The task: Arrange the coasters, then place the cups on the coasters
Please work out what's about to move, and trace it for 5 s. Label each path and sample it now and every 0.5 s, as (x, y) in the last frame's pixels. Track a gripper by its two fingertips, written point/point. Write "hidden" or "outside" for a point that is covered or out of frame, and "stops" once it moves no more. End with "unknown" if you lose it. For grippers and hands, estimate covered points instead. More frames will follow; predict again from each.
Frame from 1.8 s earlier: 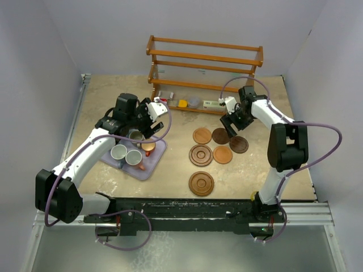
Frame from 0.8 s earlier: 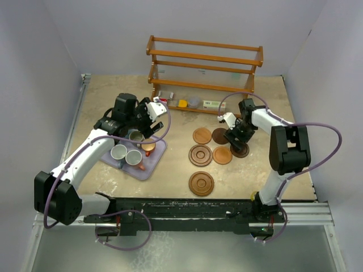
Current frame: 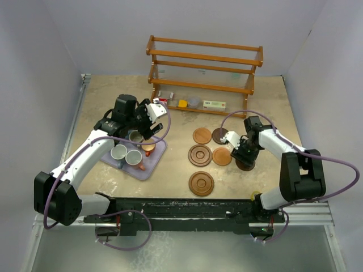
dark brown wooden coaster: (245, 163) (245, 163) (242, 167) (238, 174) (235, 178) (234, 179) (233, 179) (230, 178) (226, 180) stops
robot's left gripper: (151, 115)/(159, 131) (151, 115)/(159, 131) (151, 115)/(159, 130) (151, 117)/(159, 133) (151, 117)/(158, 133) (151, 117)/(158, 133) (151, 116)/(158, 132) (150, 116)/(157, 132) (150, 116)/(157, 132) (150, 117)/(157, 133) (140, 111)/(151, 125)
robot's right gripper: (244, 166)/(248, 157) (245, 161)/(251, 150) (244, 166)/(248, 156) (238, 174)/(239, 164) (235, 182)/(237, 169) (246, 186)/(247, 171) (244, 184)/(244, 171) (238, 184)/(236, 172) (235, 183)/(232, 172) (232, 182)/(228, 170) (228, 163)/(231, 148)

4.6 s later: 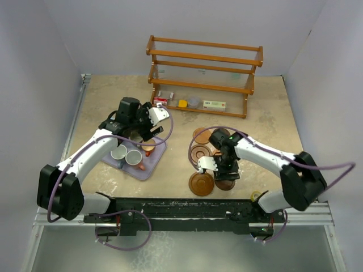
large light blue cup: hidden (122, 126) (122, 126) (122, 126) (122, 126) (121, 125) (121, 116) (138, 106) (173, 106) (191, 106) (198, 109)
robot's left gripper: (150, 117)/(157, 133) (138, 110)/(149, 123) (115, 108)/(128, 117) (117, 110)/(123, 118) (123, 115)/(124, 121) (125, 120)/(125, 122) (121, 108)/(122, 110) (138, 98)/(139, 99) (169, 100)/(170, 101) (186, 103)/(187, 103) (193, 107)/(195, 108)
robot's right gripper: (231, 181)/(227, 168) (229, 160)/(233, 145) (228, 144)/(237, 132) (226, 147)/(236, 135) (226, 150)/(236, 138) (226, 151)/(236, 139) (226, 144)/(236, 132) (218, 126)/(231, 112) (209, 116)/(224, 102) (205, 110)/(220, 100) (207, 105)/(219, 100)

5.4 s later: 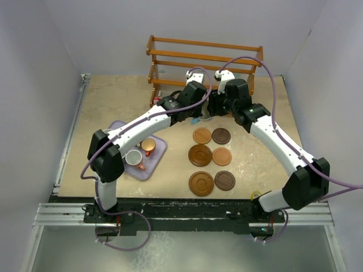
large light blue cup: (204, 111) (204, 113) (212, 113) (218, 120) (222, 126) (222, 127) stops
robot's left gripper: (196, 109)/(198, 109) (197, 110)/(199, 110) (200, 109)/(207, 111) (180, 100)/(190, 104) (158, 103)/(169, 112) (149, 105)/(161, 115) (147, 103)/(159, 114) (146, 103)/(158, 114) (133, 105)/(146, 116) (110, 110)/(125, 120) (98, 116)/(108, 126)
robot's right gripper: (208, 108)/(218, 105) (212, 108)/(213, 107) (219, 110)/(220, 110) (229, 113)/(230, 113) (227, 124)/(228, 123) (228, 122)/(228, 121) (227, 123)/(228, 123) (227, 124)/(228, 123) (226, 125)/(231, 121) (225, 117)/(238, 107) (225, 136)/(238, 124)

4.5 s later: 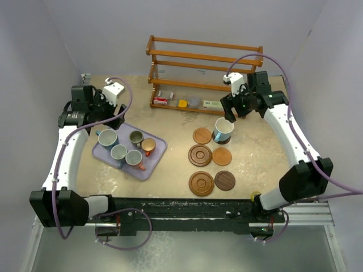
large blue cup: (108, 139) (108, 139) (108, 139) (108, 139) (108, 139) (108, 139) (103, 136) (102, 121) (141, 104) (167, 97) (181, 96)
robot's left gripper: (110, 110)/(124, 120) (98, 116)/(107, 126) (103, 120)/(106, 133) (113, 124)/(112, 133) (114, 128)/(113, 133) (114, 134)/(113, 136) (108, 133)/(108, 135) (100, 113)/(101, 114) (138, 98)/(139, 99) (167, 96)/(169, 96) (172, 92)/(174, 92)
robot's right gripper: (225, 117)/(239, 107) (225, 137)/(237, 125) (224, 143)/(235, 129) (224, 143)/(234, 130) (224, 144)/(233, 131) (223, 144)/(233, 131) (223, 144)/(232, 132) (219, 129)/(229, 117) (204, 110)/(216, 98) (199, 105)/(212, 95) (193, 98)/(207, 88)

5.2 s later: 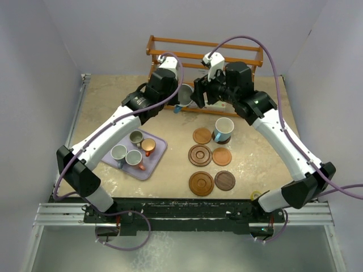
large blue cup: (184, 96) (188, 97) (190, 100) (196, 104) (212, 116) (223, 142) (225, 148) (224, 147) (223, 148) stops
robot's left gripper: (175, 93)/(176, 93) (178, 95)/(180, 95) (181, 96)/(183, 96) (180, 95)/(190, 99) (167, 92)/(178, 103) (147, 87)/(159, 99) (140, 86)/(153, 97) (140, 87)/(153, 98) stops
robot's right gripper: (191, 96)/(204, 87) (189, 94)/(199, 88) (197, 94)/(198, 94) (203, 96)/(204, 95) (220, 110)/(221, 109) (231, 138)/(232, 137) (231, 144)/(232, 143) (229, 143)/(230, 142) (229, 144)/(230, 144) stops

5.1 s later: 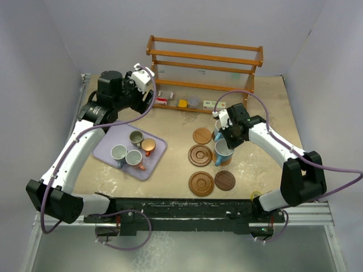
small grey cup: (119, 154) (119, 154) (119, 154) (119, 154) (119, 154) (119, 154) (119, 153) (114, 145) (115, 131) (134, 122) (168, 114)
robot's left gripper: (141, 90)/(153, 101) (136, 93)/(149, 104) (131, 102)/(144, 115) (121, 120)/(131, 133) (106, 144)/(116, 151) (114, 150)/(118, 152) (116, 151)/(117, 152) (108, 139)/(109, 140) (108, 125)/(109, 126) (126, 113)/(127, 115) (161, 105)/(162, 106)
robot's right gripper: (229, 147)/(230, 146) (228, 147)/(232, 145) (229, 135)/(237, 130) (225, 138)/(233, 132) (225, 140)/(232, 133) (224, 141)/(232, 134) (225, 141)/(232, 134) (225, 141)/(232, 134) (225, 141)/(236, 132) (231, 137)/(249, 126) (240, 133)/(260, 125)

